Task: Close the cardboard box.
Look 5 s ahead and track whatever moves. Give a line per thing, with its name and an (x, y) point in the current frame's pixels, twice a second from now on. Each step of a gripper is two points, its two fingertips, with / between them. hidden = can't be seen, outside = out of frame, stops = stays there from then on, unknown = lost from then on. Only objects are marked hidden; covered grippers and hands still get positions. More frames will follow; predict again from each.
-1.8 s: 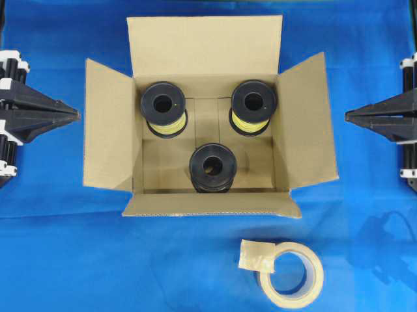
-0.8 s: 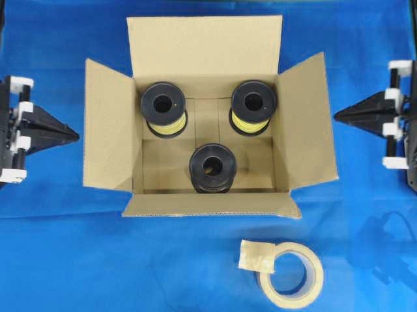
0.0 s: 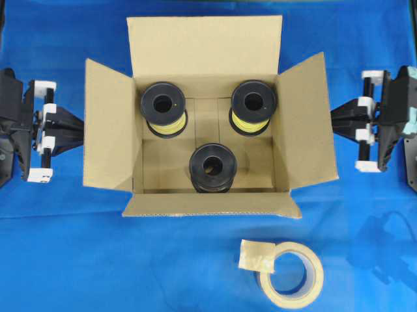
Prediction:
robot's left gripper: (99, 135)/(99, 139) (135, 131)/(135, 134) (165, 125)/(165, 129) (175, 130)/(175, 134) (190, 124)/(190, 128) (228, 75)/(228, 79) (231, 73)/(232, 77) stops
robot's right gripper: (316, 126)/(317, 120) (288, 124)/(288, 118) (258, 123)/(259, 117) (244, 133)/(244, 127) (241, 133)/(242, 127) (238, 135)/(238, 129) (237, 135)/(238, 129) (237, 137)/(238, 131) (262, 153)/(261, 146) (290, 247)/(287, 239) (283, 248)/(280, 241)

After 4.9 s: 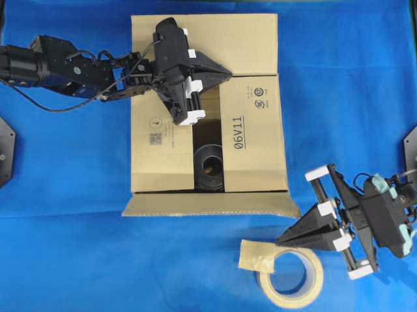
cardboard box: (209, 116) (209, 111) (208, 109) (208, 109) (208, 109) (208, 109) (208, 109) (208, 109) (208, 117) (209, 132) (209, 138)
robot's left gripper: (230, 71)/(231, 75) (230, 72)/(231, 75) (229, 72)/(230, 76) (229, 73)/(230, 77) (228, 53)/(229, 57) outside outside (202, 5)/(203, 8) (194, 24)/(195, 28) (182, 76)/(183, 80) (170, 107)/(170, 111)
robot's right gripper: (284, 250)/(281, 243) (280, 197)/(278, 190) (269, 153)/(269, 148) (266, 154)/(266, 148) (265, 153)/(265, 147) (264, 152)/(264, 147) (264, 152)/(264, 146) (263, 152)/(264, 146) (262, 151)/(263, 146) stops

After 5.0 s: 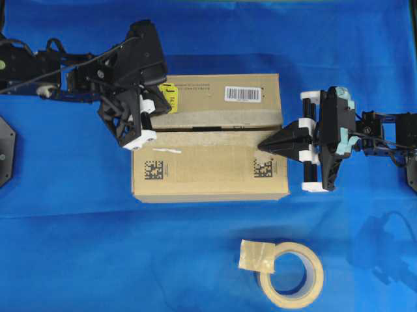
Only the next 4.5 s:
robot's left gripper: (170, 107)/(170, 111) (166, 113)/(167, 117) (167, 113)/(168, 117) (165, 110)/(166, 114) (153, 118)/(154, 122) (148, 124)/(148, 128) (150, 134)/(150, 138) stops
robot's right gripper: (262, 149)/(262, 143) (260, 139)/(260, 134) (259, 127)/(260, 122) stops

